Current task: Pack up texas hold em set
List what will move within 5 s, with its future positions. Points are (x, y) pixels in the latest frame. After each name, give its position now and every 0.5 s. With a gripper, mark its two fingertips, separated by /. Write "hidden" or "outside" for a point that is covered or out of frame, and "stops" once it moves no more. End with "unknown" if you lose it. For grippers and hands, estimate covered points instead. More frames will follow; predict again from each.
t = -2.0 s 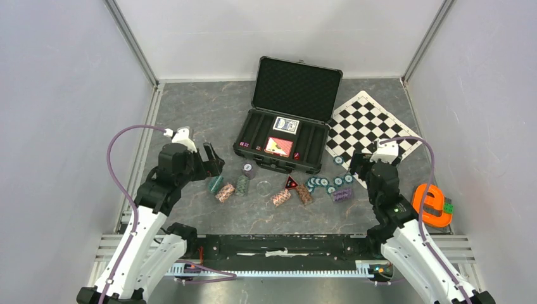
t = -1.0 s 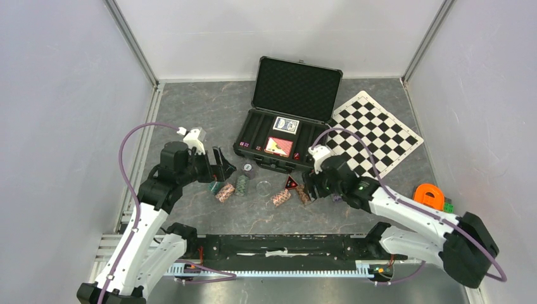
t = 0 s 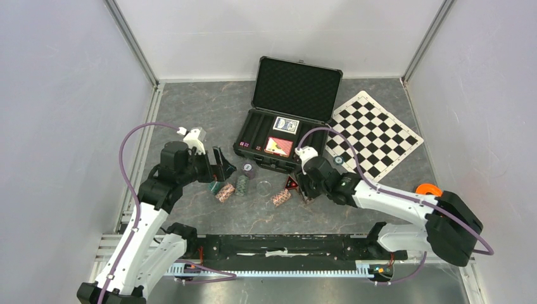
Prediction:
brown chip stack: (304, 194) (304, 194) (304, 194) (304, 194) (304, 194) (304, 187) (312, 144) hidden hidden hidden hidden
left gripper: (234, 169)/(222, 180) (234, 169)/(222, 180) (235, 169)/(223, 180) (235, 169)/(223, 180) (235, 169)/(223, 180) (235, 169)/(223, 180) (235, 169)/(223, 180) (234, 169)/(222, 180) (236, 170)/(224, 181) (240, 172)/(227, 184) (255, 176)/(240, 188)
right gripper: (299, 190)/(309, 200) (304, 167)/(312, 175) (310, 144)/(319, 150) (301, 167)/(311, 175) (297, 188)/(307, 197) (300, 189)/(309, 198) (308, 153)/(318, 157) (311, 144)/(321, 148) stops

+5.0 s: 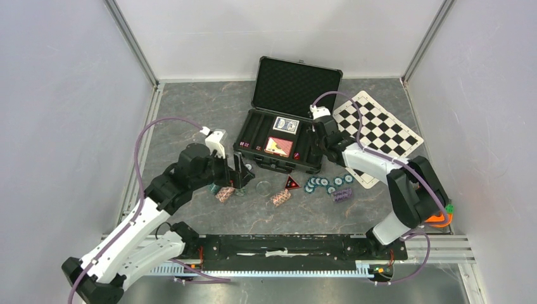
pink chip stack: (281, 197) (281, 197) (281, 197) (281, 197) (281, 197) hidden hidden (309, 137) (306, 132) stops
left gripper: (254, 175)/(240, 188) (266, 184)/(252, 196) (277, 191)/(263, 204) (288, 197)/(273, 215) (294, 201)/(278, 217) (293, 196)/(279, 207) (290, 181)/(279, 194) (311, 146)/(302, 151) (309, 138)/(300, 143) (308, 136)/(300, 141) (308, 133)/(299, 139)
right gripper: (313, 147)/(323, 151) (312, 147)/(323, 151) (314, 153)/(326, 156) (326, 164)/(337, 171) (335, 160)/(340, 175) stops

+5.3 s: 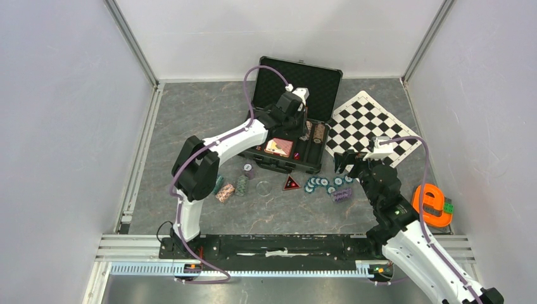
purple chip stack: (342, 195) (342, 195) (342, 195) (342, 195) (343, 195) (345, 185) (330, 163) (310, 151) (307, 148) stops
left gripper: (307, 132)/(299, 138) (306, 135)/(298, 139) (302, 138)/(294, 141) (284, 151)/(273, 161) (267, 163)/(255, 177) (269, 165)/(255, 179) (278, 169)/(263, 182) (289, 168)/(272, 181) (303, 161)/(284, 174) (308, 159)/(289, 172) (308, 158)/(289, 171)
right gripper: (336, 158)/(339, 173) (340, 168)/(346, 181) (337, 181)/(347, 193) (339, 185)/(348, 198) (340, 190)/(350, 203) (342, 181)/(350, 193) (325, 160)/(335, 171) (307, 149)/(319, 161) (303, 148)/(318, 162) stops

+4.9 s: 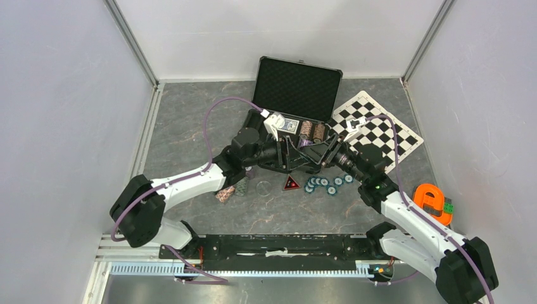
purple chip stack: (305, 146) (300, 148) (275, 137) hidden hidden (265, 127) (266, 125) stops
left gripper: (310, 158)/(290, 171) (304, 160)/(287, 170) (277, 144)/(268, 152) (272, 132)/(264, 139) (266, 128)/(258, 133) (262, 129)/(255, 134) (265, 130)/(256, 134) (266, 129)/(256, 133) (257, 143)/(247, 149) (244, 178)/(235, 186) (247, 186)/(235, 191)
right gripper: (301, 149)/(319, 164) (297, 150)/(316, 166) (315, 144)/(324, 161) (319, 146)/(326, 161) (321, 147)/(326, 161) (321, 147)/(326, 161) (321, 147)/(326, 161) (319, 148)/(325, 163) (314, 152)/(323, 167) (310, 158)/(321, 173) (311, 162)/(323, 177)

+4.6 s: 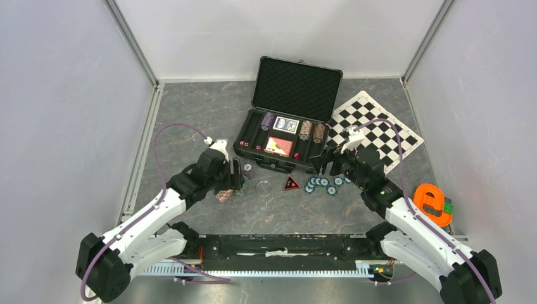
grey-green chip stack: (243, 186) (243, 186) hidden (242, 192) hidden hidden (260, 134) stops
left gripper: (243, 182)/(232, 190) (248, 187)/(235, 191) (249, 192)/(236, 194) (248, 198)/(235, 198) (241, 186)/(230, 188) (241, 157)/(231, 160) (256, 141)/(246, 142) (266, 137)/(255, 136) (268, 137)/(256, 136) (267, 138)/(254, 138) (259, 139)/(249, 140)

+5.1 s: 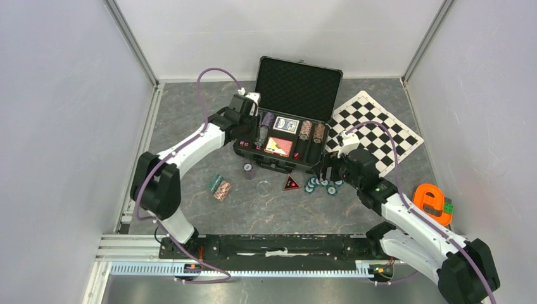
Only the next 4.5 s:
left gripper: (258, 139)/(248, 140) (254, 141)/(245, 143) (257, 144)/(247, 145) (261, 141)/(251, 142) (250, 146)/(239, 149) (240, 160)/(228, 166) (229, 175)/(217, 183) (231, 185)/(218, 192) (239, 187)/(226, 190) (239, 186)/(227, 186)

